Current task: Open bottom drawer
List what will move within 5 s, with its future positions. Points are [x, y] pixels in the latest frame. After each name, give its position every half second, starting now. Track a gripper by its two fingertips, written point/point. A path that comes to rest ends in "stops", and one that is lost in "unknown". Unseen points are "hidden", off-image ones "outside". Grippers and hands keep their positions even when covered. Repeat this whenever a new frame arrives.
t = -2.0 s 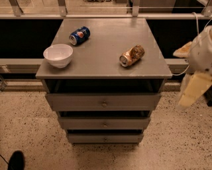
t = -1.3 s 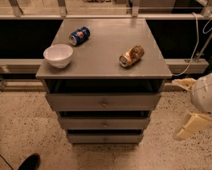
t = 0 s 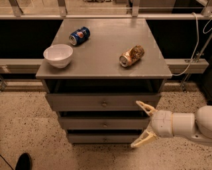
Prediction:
robot gripper: [136, 102]/[132, 146] [135, 107]/[131, 150] [134, 113]/[131, 155] [131, 119]/[138, 162] [128, 122]/[136, 162] [127, 124]/[133, 160] [127, 126]/[132, 161] [127, 128]/[131, 161] [127, 130]/[132, 161] [126, 131]/[132, 162] [127, 135]/[132, 166]

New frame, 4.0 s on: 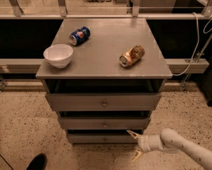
robot gripper: [127, 130]/[132, 161] [126, 131]/[132, 162] [127, 135]/[132, 166] [128, 137]/[133, 167] [130, 135]/[134, 164] [131, 131]/[135, 158] [131, 130]/[134, 155] [130, 130]/[132, 153] [128, 131]/[129, 151] [126, 135]/[127, 152] [126, 145]/[127, 162]

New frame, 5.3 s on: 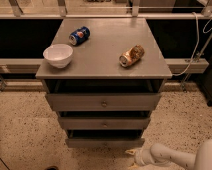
robot gripper: [126, 152]/[128, 168] [127, 149]/[131, 169] [130, 141]/[133, 169] [130, 137]/[133, 166] [129, 134]/[132, 162] [128, 134]/[129, 157] [127, 135]/[127, 154] [125, 147]/[126, 162] [123, 158]/[125, 169] [123, 156]/[125, 169] [124, 148]/[127, 166]

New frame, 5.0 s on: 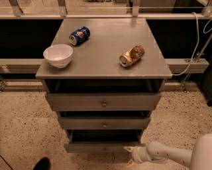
gray bottom drawer: [105, 142] [105, 142] [105, 142] [105, 143] [105, 143] [105, 147] [105, 151] [105, 154] stops
robot gripper: [124, 148]/[127, 166] [126, 142]/[129, 165] [128, 136]/[130, 164] [127, 139]/[128, 160] [126, 142]/[127, 160] [125, 150]/[126, 168] [125, 163]/[126, 169] [124, 163]/[126, 169] [123, 158]/[124, 166] [123, 159]/[124, 162] [124, 160]/[125, 162]

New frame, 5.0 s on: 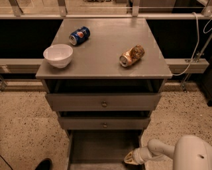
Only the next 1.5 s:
robot gripper: [124, 160]/[125, 162] [124, 165]/[125, 167] [123, 169]/[124, 169] [123, 169]/[123, 169]

